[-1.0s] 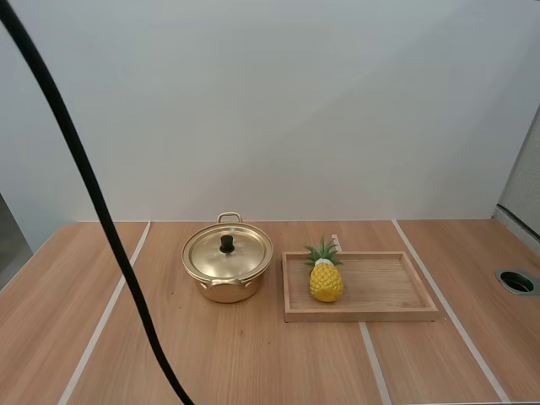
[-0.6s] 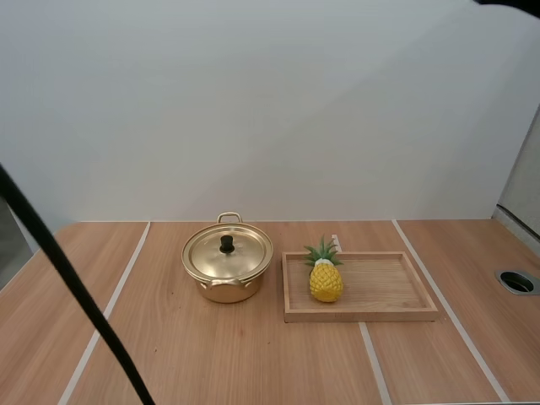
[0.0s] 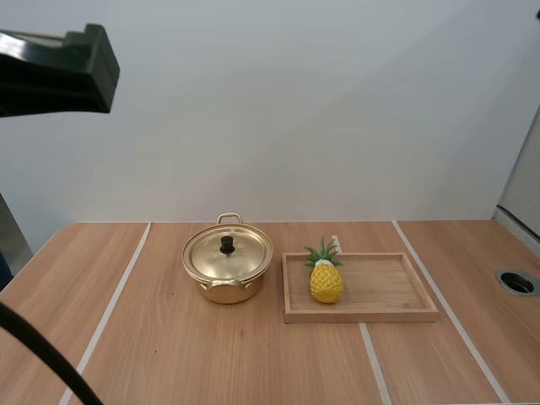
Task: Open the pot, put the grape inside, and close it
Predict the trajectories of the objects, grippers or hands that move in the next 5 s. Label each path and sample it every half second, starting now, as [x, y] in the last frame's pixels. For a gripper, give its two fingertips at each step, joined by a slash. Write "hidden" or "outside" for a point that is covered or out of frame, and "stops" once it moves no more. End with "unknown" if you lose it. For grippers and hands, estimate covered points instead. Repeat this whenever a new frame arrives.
robot's left gripper: outside [56, 41]/[57, 41] [146, 207]/[146, 207] [163, 254]/[163, 254] [163, 255]/[163, 255] [167, 271]/[167, 271] [170, 286]/[170, 286] stops
robot's right gripper: outside [470, 78]/[470, 78] [398, 236]/[398, 236] [391, 247]/[391, 247] [386, 254]/[386, 254] [382, 280]/[382, 280] [383, 293]/[383, 293] stops

